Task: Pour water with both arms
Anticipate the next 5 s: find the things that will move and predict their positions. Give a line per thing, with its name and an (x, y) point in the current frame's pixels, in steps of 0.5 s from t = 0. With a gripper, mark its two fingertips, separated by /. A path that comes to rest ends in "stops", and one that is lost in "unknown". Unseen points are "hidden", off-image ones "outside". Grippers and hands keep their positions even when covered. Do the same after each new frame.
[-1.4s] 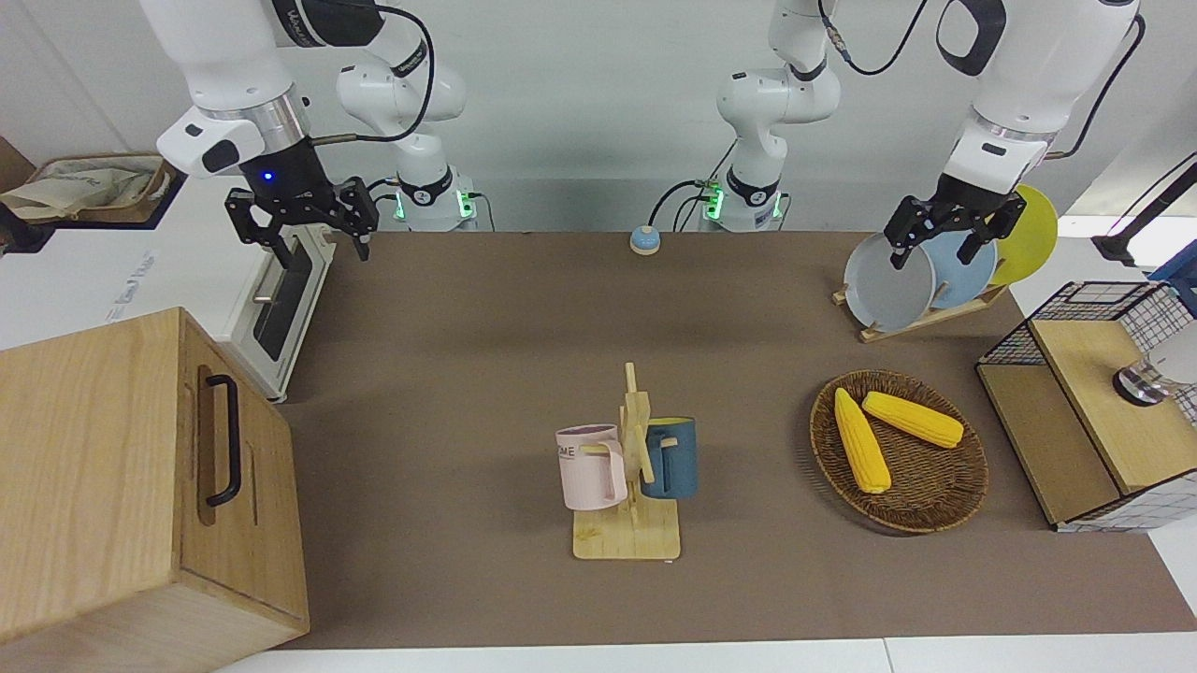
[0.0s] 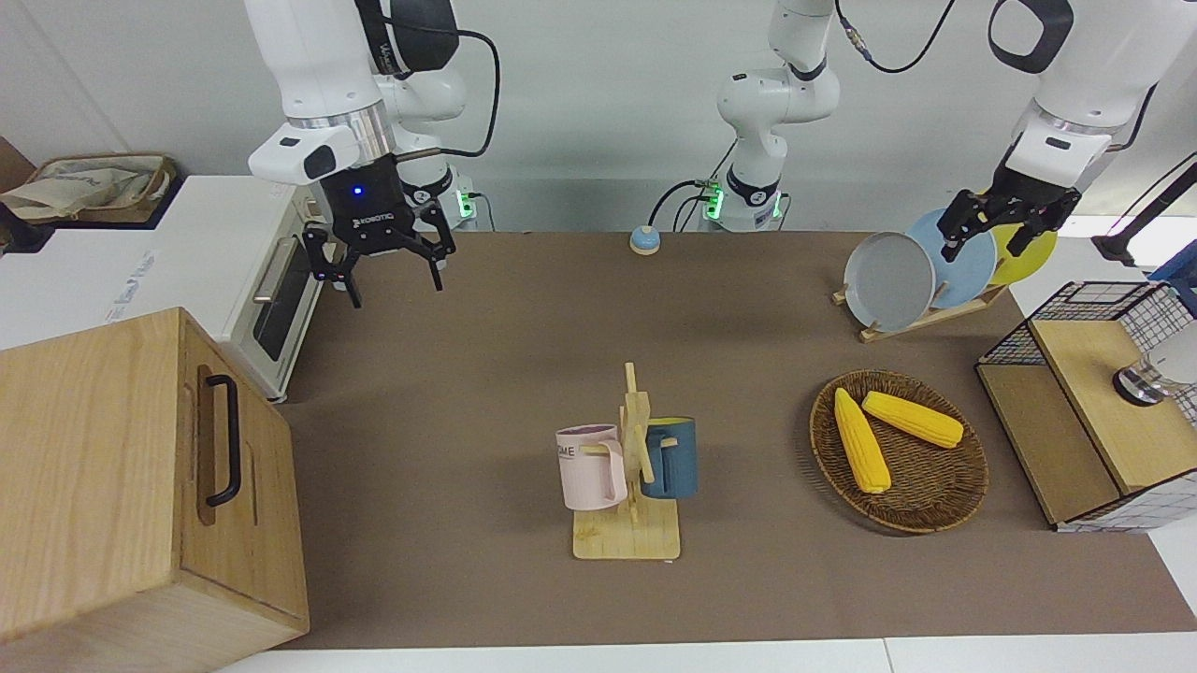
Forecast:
left gripper: (357, 308)/(440, 290) (401, 340)/(474, 318) (444, 371)/(509, 346) (483, 401)/(540, 372) (502, 423)/(554, 393) (521, 445)/(568, 413) (537, 463)/(577, 429) (544, 468)/(575, 433) (551, 473)/(572, 436) stops
right gripper: (946, 260)/(1016, 254) (992, 257)/(1061, 254) (1039, 253)/(1106, 253) (1080, 255)/(1146, 256) (1103, 275)/(1162, 271) (1126, 295)/(1178, 287) (1143, 315)/(1189, 303) (1146, 330)/(1187, 316) (1148, 346)/(1185, 329) (1147, 357)/(1182, 339) (1147, 361)/(1179, 343)

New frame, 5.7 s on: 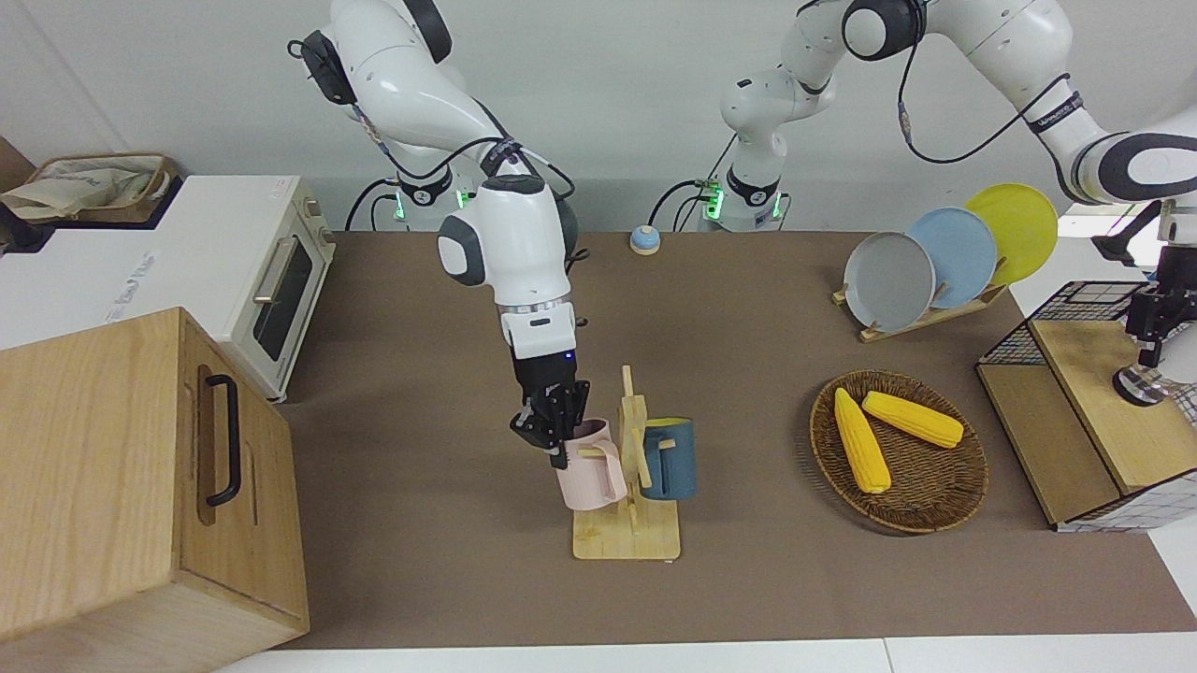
pink mug: (589, 466) (591, 464) (590, 464) (585, 463) (581, 461) (565, 456) (548, 451) (494, 440) (447, 415) (478, 374) (520, 330)
white bottle with steel base: (1169, 366) (1171, 366) (1172, 366) (1178, 363) (1186, 354) (1187, 348) (1188, 341) (1188, 335) (1184, 310) (1154, 292) (1120, 274)
left gripper: (561, 467)/(570, 443) (563, 467)/(570, 443) (560, 468)/(570, 443) (555, 469)/(565, 443) (551, 465)/(561, 440) (535, 460)/(546, 435) (518, 455)/(531, 429) (464, 440)/(477, 416) (416, 415)/(429, 390) (444, 374)/(457, 352) (484, 330)/(498, 311)
right gripper: (1148, 366)/(1174, 350) (1154, 370)/(1171, 351) (1155, 370)/(1172, 351) (1165, 366)/(1181, 348) (1180, 356)/(1195, 339) (1182, 350)/(1195, 333) (1184, 343)/(1195, 326) (1184, 337)/(1195, 320) (1179, 315)/(1195, 298) (1135, 301)/(1161, 285) (1086, 288)/(1121, 273)

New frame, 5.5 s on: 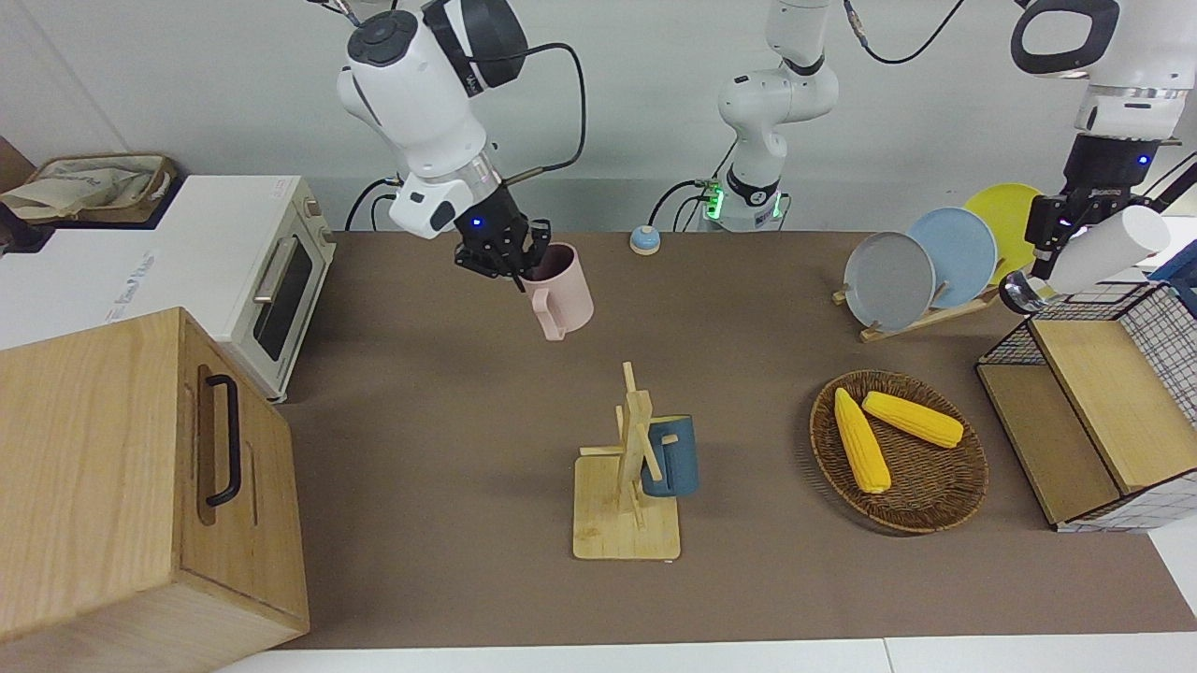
pink mug: (559, 290) (629, 267) (685, 284) (710, 312) (720, 331) (728, 344) (730, 353) (732, 358) stops
white bottle with steel base: (1089, 258) (1019, 249) (958, 245) (931, 249) (920, 249) (916, 250) (914, 250) (911, 250) (908, 251) (900, 253) (870, 255)
left gripper: (522, 290)/(535, 273) (595, 265)/(612, 250) (655, 284)/(675, 267) (682, 310)/(702, 293) (694, 329)/(714, 312) (704, 339)/(723, 326) (704, 345)/(725, 335) (693, 348)/(730, 340) (677, 347)/(743, 343) (670, 343)/(735, 334) (614, 331)/(679, 325)
right gripper: (1040, 277)/(1085, 262) (975, 266)/(1025, 255) (920, 262)/(973, 250) (893, 264)/(946, 254) (885, 264)/(937, 254) (880, 265)/(933, 256) (878, 265)/(930, 256) (876, 265)/(928, 256) (873, 265)/(925, 256) (864, 265)/(917, 257) (835, 266)/(889, 260)

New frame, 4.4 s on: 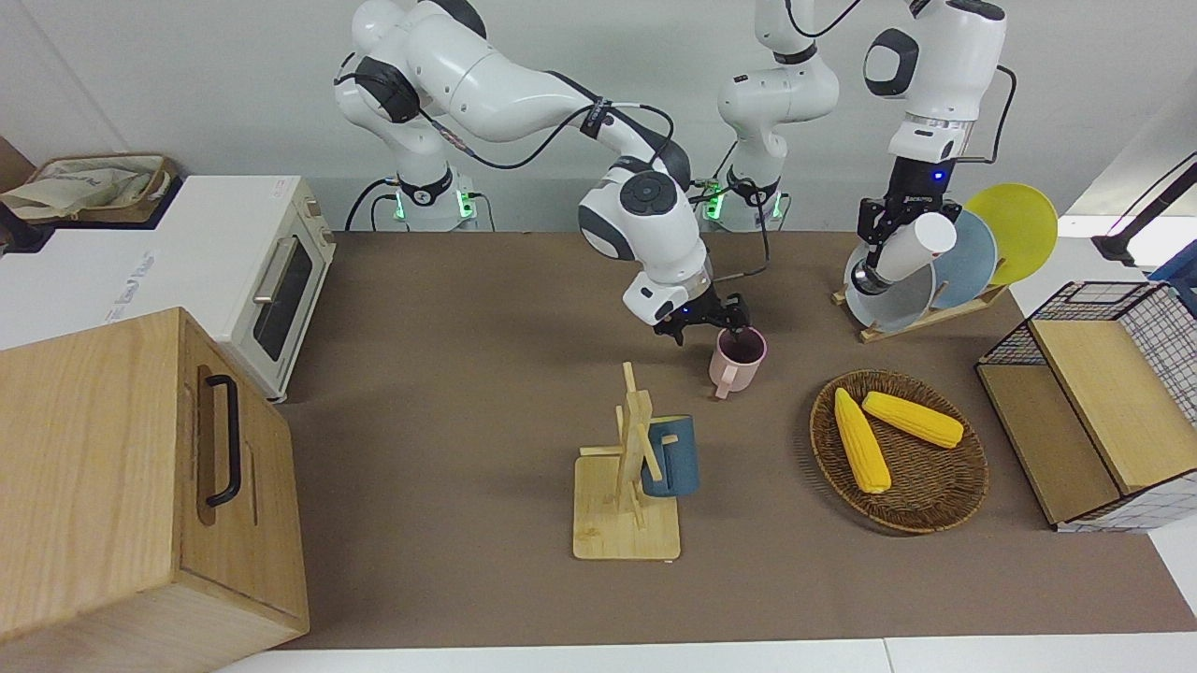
white bottle with steel base: (905, 252) (877, 254) (839, 257) (806, 259) (783, 263) (769, 270) (761, 282) (759, 290) (759, 300) stops
left gripper: (679, 346)/(744, 336) (635, 332)/(699, 326) (505, 331)/(574, 323) (393, 307)/(467, 301) (326, 272)/(403, 271) (306, 257)/(383, 256) (313, 257)/(388, 253) stops
right gripper: (870, 265)/(922, 256) (842, 265)/(896, 260) (807, 267)/(861, 262) (777, 267)/(831, 265) (756, 268)/(810, 266) (742, 273)/(797, 272) (735, 284)/(788, 284) (733, 289)/(785, 291) stops

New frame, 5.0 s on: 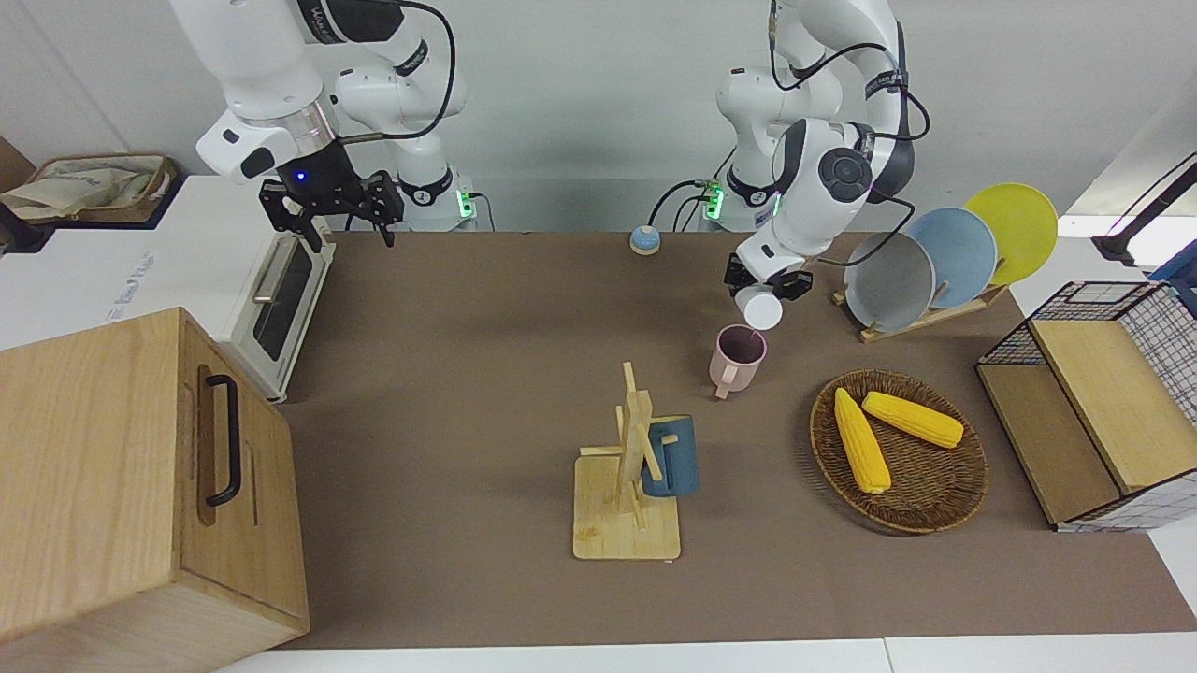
white bottle with steel base: (757, 305) (757, 305) (757, 305) (757, 305) (757, 303) (760, 302) (764, 297) (768, 291) (774, 294) (822, 297) (906, 291)
right gripper: (733, 295)/(782, 299) (732, 295)/(782, 299) (731, 295)/(782, 299) (731, 295)/(782, 299) (731, 294)/(782, 298) (734, 292)/(784, 296) (738, 290)/(789, 294) (740, 290)/(794, 291) (745, 298)/(800, 295) (790, 306)/(846, 300) (870, 305)/(923, 296)

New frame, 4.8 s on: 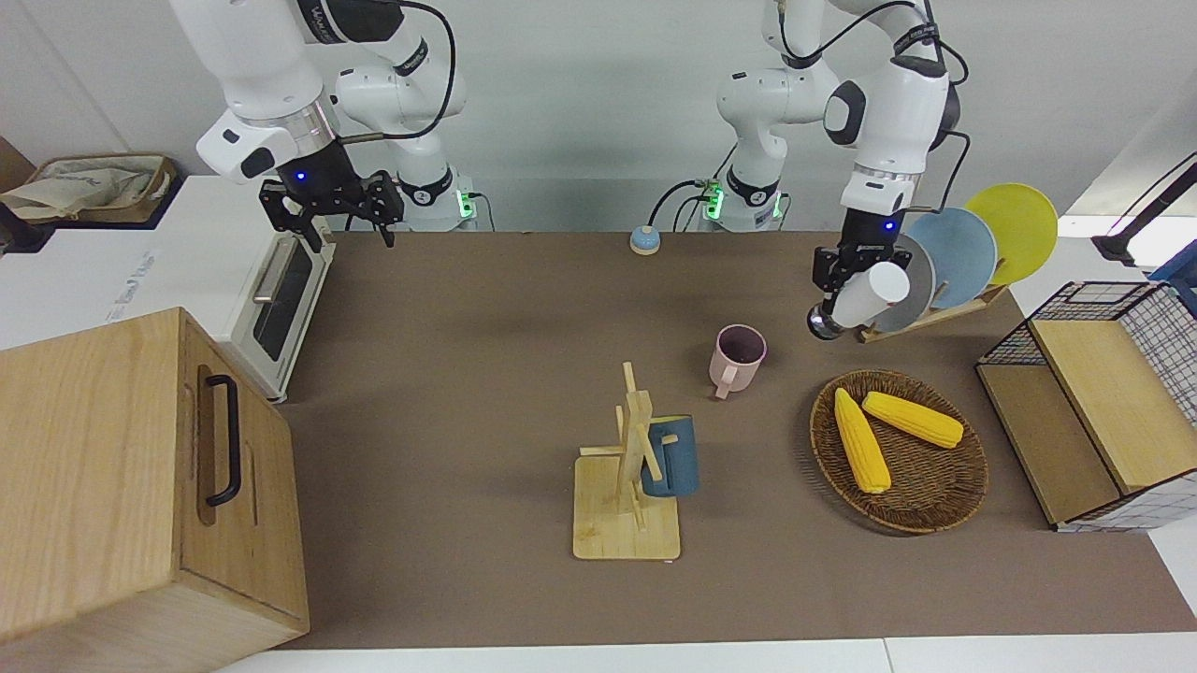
white bottle with steel base: (860, 299) (975, 278) (1087, 260) (1151, 274) (1158, 304) (1166, 335) (1168, 352) stops
right gripper: (827, 310)/(881, 303) (935, 297)/(985, 286) (1043, 287)/(1089, 271) (1118, 298)/(1158, 281) (1128, 321)/(1167, 304) (1138, 344)/(1175, 327) (1142, 359)/(1177, 342) (1140, 365)/(1176, 346) (1135, 359)/(1176, 343) (1127, 344)/(1175, 333) (1120, 329)/(1175, 324)

